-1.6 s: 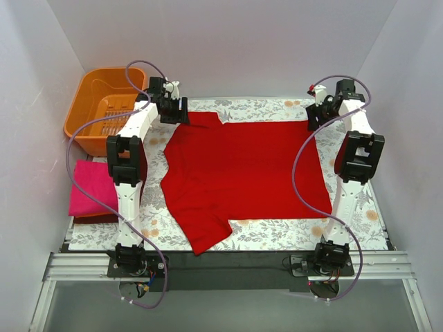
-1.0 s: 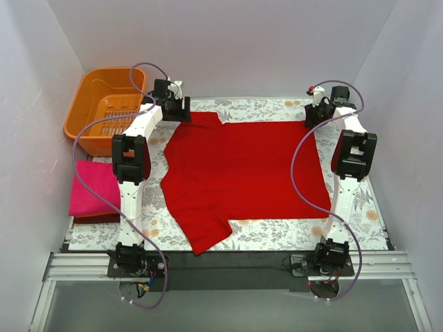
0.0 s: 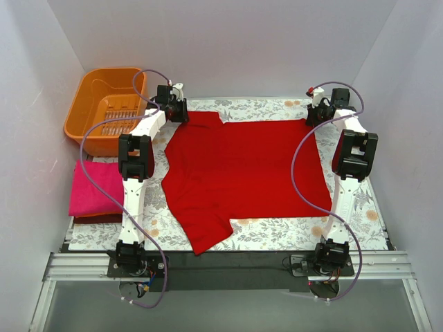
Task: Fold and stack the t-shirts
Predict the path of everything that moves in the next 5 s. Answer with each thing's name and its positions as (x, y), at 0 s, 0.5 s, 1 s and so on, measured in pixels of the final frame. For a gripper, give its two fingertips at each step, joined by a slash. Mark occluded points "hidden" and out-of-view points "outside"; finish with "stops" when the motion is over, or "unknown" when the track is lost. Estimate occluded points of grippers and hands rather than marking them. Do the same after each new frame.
red t-shirt: (239, 173) (239, 173) (240, 174) (241, 178) (241, 180) (241, 183) stops
robot's left gripper: (186, 119)/(190, 120) (186, 117)/(187, 118) (184, 114)/(185, 114) (179, 125)/(180, 125) (179, 149)/(180, 149) (178, 155)/(179, 155) (182, 163)/(183, 163) (179, 163)/(186, 166) (186, 158)/(193, 161) (188, 160)/(195, 163) (195, 163)/(195, 164)
robot's right gripper: (306, 124)/(306, 124) (306, 126)/(306, 126) (308, 124)/(308, 124) (314, 131)/(314, 131) (314, 146)/(314, 146) (315, 146)/(315, 146) (317, 149)/(317, 149) (318, 157)/(322, 153) (317, 147)/(319, 145) (316, 159)/(317, 157) (317, 158)/(319, 155)

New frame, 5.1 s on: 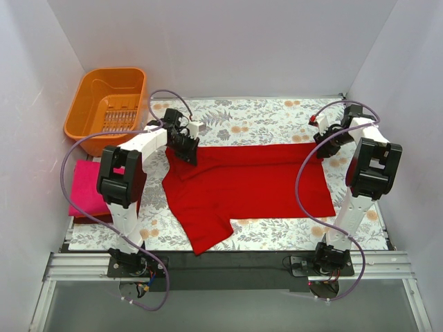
robot's left gripper: (197, 165)/(198, 165) (208, 195)/(211, 199) (203, 163)/(208, 166) (216, 179)/(219, 180) (190, 169)/(197, 171) (193, 182)/(199, 191) (199, 180)/(203, 190) (202, 183)/(205, 192) (202, 182)/(203, 186) (201, 185)/(201, 186) (197, 191)/(197, 193)
robot's right gripper: (317, 157)/(319, 155) (318, 158)/(321, 155) (318, 159)/(320, 156) (318, 159)/(320, 156) (293, 152)/(295, 148) (234, 169)/(236, 166) (219, 174)/(224, 171) (217, 177)/(222, 176) (219, 177)/(219, 177) (219, 177)/(219, 177) (221, 181)/(221, 181)

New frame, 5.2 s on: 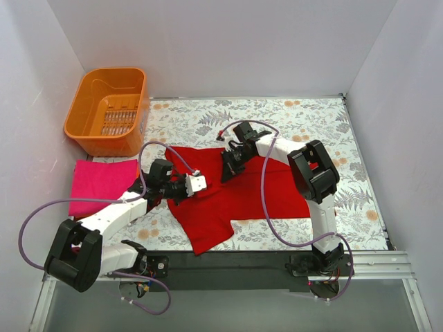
red t-shirt: (242, 186) (242, 187) (242, 187) (242, 187) (240, 183) (238, 175) (238, 167) stops
robot's left gripper: (196, 193)/(197, 195) (197, 194)/(197, 196) (196, 201)/(196, 203) (183, 144)/(186, 147) (173, 158)/(176, 158) (167, 150)/(169, 151) (170, 138)/(175, 139) (175, 126)/(185, 132) (180, 173)/(187, 180) (180, 178)/(187, 187) (182, 194)/(186, 204)
robot's right gripper: (221, 182)/(221, 182) (221, 180)/(221, 180) (223, 183)/(223, 183) (248, 158)/(252, 155) (292, 151)/(296, 149) (309, 152)/(313, 150) (305, 139)/(313, 134) (308, 138)/(319, 123) (317, 202)/(319, 194) (319, 200)/(320, 193) (321, 193)/(321, 193)

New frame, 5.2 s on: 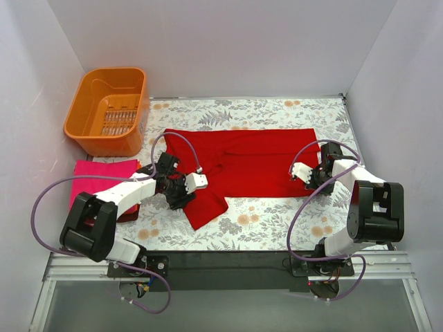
red t-shirt: (238, 167) (237, 170) (238, 173) (239, 168) (240, 161) (240, 158) stops
robot's left gripper: (183, 197)/(185, 207) (182, 205)/(182, 206) (180, 200)/(180, 202) (180, 172)/(180, 173) (181, 153)/(182, 154) (183, 149)/(183, 150) (180, 148)/(180, 149) (179, 147)/(181, 151) (165, 153)/(173, 158) (162, 172)/(172, 175) (167, 172)/(168, 173)
robot's right gripper: (321, 192)/(321, 192) (321, 194)/(321, 194) (323, 193)/(323, 193) (324, 174)/(324, 174) (320, 163)/(320, 163) (317, 159)/(317, 159) (317, 156)/(317, 156) (315, 156)/(316, 151) (324, 161)/(330, 156) (315, 166)/(323, 165) (317, 169)/(317, 169)

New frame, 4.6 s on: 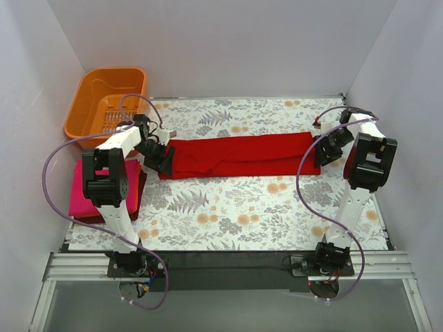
red t-shirt: (239, 157) (241, 156) (245, 164) (248, 169) stops
robot's left gripper: (162, 172)/(172, 175) (167, 172)/(168, 172) (165, 178)/(166, 179) (165, 179)/(170, 180) (179, 177)/(185, 178) (181, 184)/(188, 184) (177, 188)/(185, 186) (178, 187)/(185, 185) (179, 187)/(184, 185) (176, 189)/(183, 187) (176, 191)/(183, 189)
robot's right gripper: (315, 167)/(322, 165) (317, 169)/(317, 169) (325, 177)/(325, 177) (326, 175)/(331, 173) (313, 163)/(313, 163) (308, 158)/(310, 157) (252, 161)/(258, 156) (222, 178)/(230, 176) (214, 185)/(223, 186) (215, 188)/(221, 190) (213, 185)/(217, 186)

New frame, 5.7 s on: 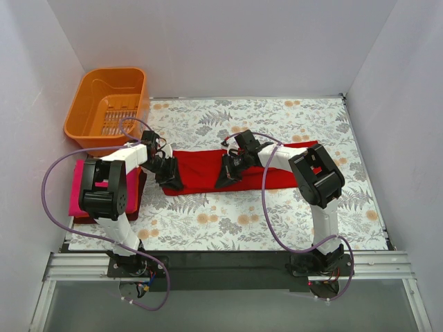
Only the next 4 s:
robot's left gripper: (179, 189)/(183, 188) (181, 186)/(186, 184) (185, 176)/(186, 176) (188, 157)/(189, 157) (188, 154)/(189, 154) (183, 172)/(185, 172) (178, 165)/(182, 164) (190, 171)/(193, 170) (185, 172)/(188, 171)
robot's right gripper: (215, 187)/(215, 187) (215, 187)/(215, 187) (214, 184)/(214, 184) (216, 166)/(216, 166) (220, 165)/(220, 165) (218, 176)/(218, 176) (228, 162)/(230, 163) (217, 165)/(219, 164) (228, 172)/(231, 171)

